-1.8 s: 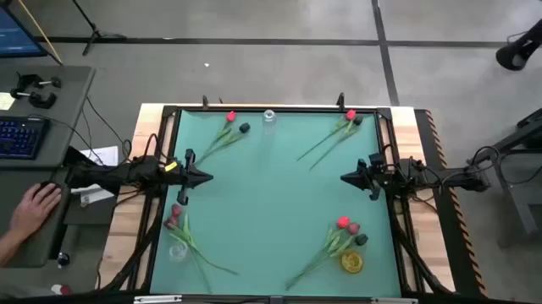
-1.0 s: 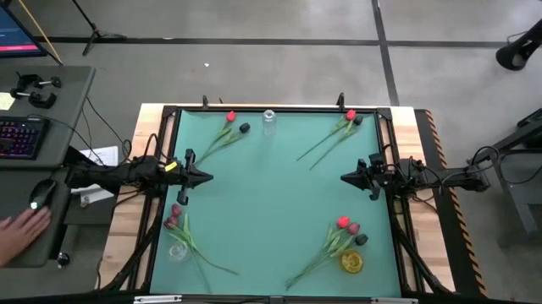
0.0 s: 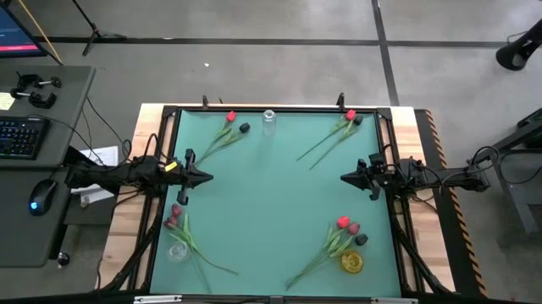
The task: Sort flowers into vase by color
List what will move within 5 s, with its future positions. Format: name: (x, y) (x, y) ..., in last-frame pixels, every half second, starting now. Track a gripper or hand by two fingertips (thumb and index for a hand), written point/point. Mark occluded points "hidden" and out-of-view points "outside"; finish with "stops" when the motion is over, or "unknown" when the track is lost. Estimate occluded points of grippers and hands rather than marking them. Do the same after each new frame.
robot's left gripper: (213, 178)/(213, 178) (213, 178)/(213, 178) (213, 178)/(213, 178) (213, 178)/(213, 178) (213, 178)/(213, 178) (213, 178)/(213, 178) (211, 163)/(211, 163) (232, 141)/(237, 147) (222, 143)/(229, 149) (216, 141)/(223, 147) (219, 145)/(220, 145)

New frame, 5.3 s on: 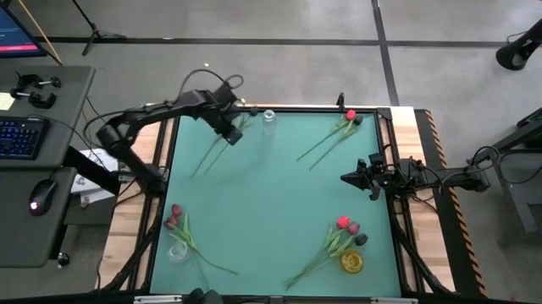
black tulip: (233, 138) (256, 100) (268, 74) (268, 77) (268, 80) (270, 86) (272, 93) (271, 97) (268, 101) (265, 104) (263, 106)
robot's left gripper: (235, 136)/(235, 136) (264, 88)/(264, 88) (273, 80)/(273, 80) (269, 82)/(269, 82) (271, 84)/(271, 84) (270, 85)/(270, 85) (275, 97)/(275, 97) (268, 95)/(271, 100) (258, 98)/(264, 108) (237, 90)/(245, 100) (227, 98)/(236, 106)

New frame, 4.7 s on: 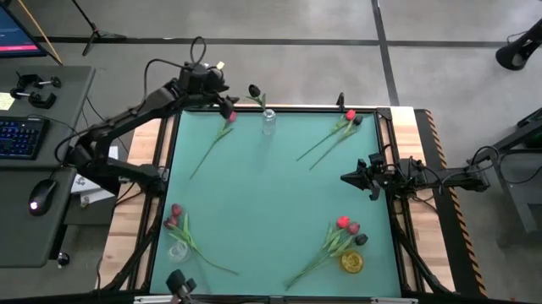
black tulip: (340, 140) (340, 140) (340, 140) (340, 140) (340, 140) (340, 140) (340, 140) (334, 117) (323, 90) (300, 78) (280, 70)
robot's left gripper: (229, 89)/(238, 98) (236, 106)/(244, 114) (227, 115)/(236, 120) (223, 100)/(231, 106) (218, 98)/(226, 102) (218, 98)/(226, 102) (218, 98)/(226, 102) (219, 94)/(226, 98) (219, 88)/(227, 92) stops
robot's right gripper: (341, 178)/(341, 178) (341, 178)/(341, 178) (359, 135)/(359, 135) (335, 128)/(335, 128) (333, 134)/(339, 137) (335, 137)/(344, 141) (339, 138)/(345, 141) (346, 137)/(347, 137) (317, 82)/(317, 82) (290, 70)/(290, 70) (276, 74)/(276, 74)

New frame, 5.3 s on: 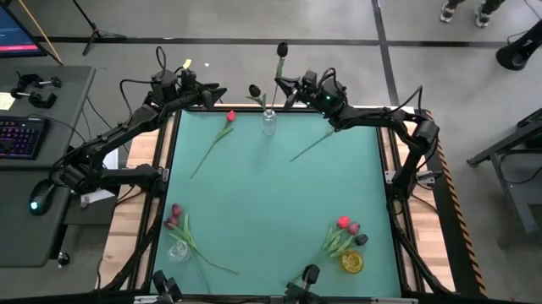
black tulip: (278, 74) (278, 99) stops
black tulip: (331, 258) (331, 258) (331, 258) (331, 258) (331, 258) (331, 258) (331, 258) (331, 256) (331, 250) (331, 244) (331, 244)
red tulip: (323, 249) (323, 249) (323, 249) (323, 249) (323, 249) (323, 249) (323, 249) (323, 248) (323, 243) (322, 237) (322, 237)
mauve tulip: (327, 254) (327, 254) (327, 254) (327, 254) (327, 254) (327, 254) (327, 254) (327, 253) (327, 247) (327, 242) (327, 242)
red and black portable power station: hidden hidden hidden hidden hidden (534, 53) (517, 63) (501, 82) (482, 105) (470, 121) (469, 123)
passer-by's right hand: outside outside outside outside outside outside outside outside (504, 80)/(510, 85) (486, 94)/(491, 99) (483, 94)/(487, 100)
robot's left gripper: (219, 85)/(226, 89) (219, 85)/(226, 89) (219, 82)/(226, 87) (222, 101)/(227, 107) (227, 119)/(230, 127) (236, 135)/(240, 143) (239, 142)/(243, 150) stops
robot's right gripper: (274, 79)/(274, 79) (270, 94)/(273, 90) (290, 112)/(298, 101) (323, 148)/(332, 139) (334, 193)/(346, 187) (365, 233)/(379, 223) (357, 240)/(375, 240) (356, 245)/(374, 244) (349, 219)/(367, 219) (348, 209)/(366, 205) (355, 232)/(372, 231)

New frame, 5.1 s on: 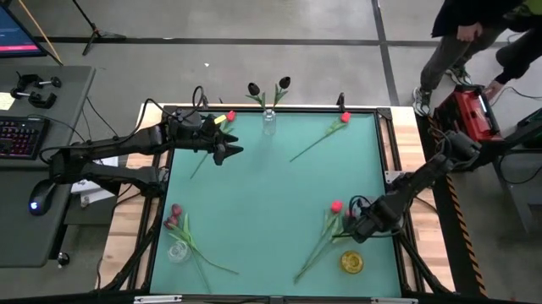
black tulip: (331, 244) (328, 236) (324, 228) (324, 226) (324, 228) (325, 229) (326, 231) (328, 233) (333, 226) (327, 191) (305, 141)
red tulip: (322, 236) (317, 232) (312, 228) stops
mauve tulip: (327, 242) (323, 236) (318, 230) stops
robot's left gripper: (238, 140)/(243, 149) (238, 139)/(243, 149) (238, 140)/(242, 150) (238, 140)/(242, 150) (238, 140)/(242, 149) (238, 140)/(243, 149) (238, 139)/(243, 149) (238, 139)/(243, 149) (240, 138)/(243, 146) (236, 120)/(237, 127) (229, 112)/(228, 121)
robot's right gripper: (354, 229)/(371, 229) (337, 207)/(353, 208) (334, 204)/(350, 205) (328, 207)/(344, 210) (334, 207)/(350, 211) (329, 213)/(345, 217) (327, 218)/(343, 223) (329, 222)/(343, 225) (343, 220)/(344, 220) (326, 184)/(326, 184) (292, 118)/(292, 118)

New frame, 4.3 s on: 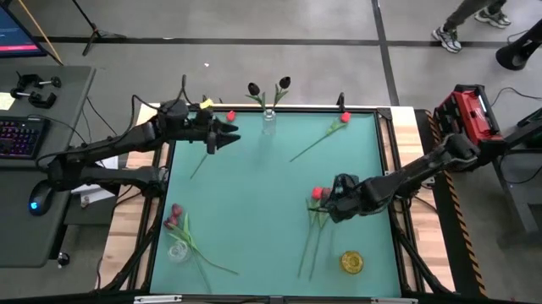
black tulip: (336, 211) (314, 161) (292, 111) (285, 97) (283, 93) (280, 89) (279, 92) (277, 94) (274, 101) (271, 106) (272, 106)
robot's left gripper: (238, 128)/(240, 136) (231, 114)/(230, 122) (231, 114)/(229, 122) (238, 94)/(239, 102) (238, 81)/(240, 88) (232, 74)/(233, 80) stops
robot's right gripper: (335, 202)/(335, 202) (307, 146)/(307, 146) (289, 96)/(289, 96) (285, 78)/(285, 78) (279, 81)/(279, 81) (279, 76)/(279, 76) (277, 77)/(277, 77) (275, 82)/(275, 82) (272, 90)/(277, 85) (270, 92)/(281, 81) (280, 81)/(287, 70)

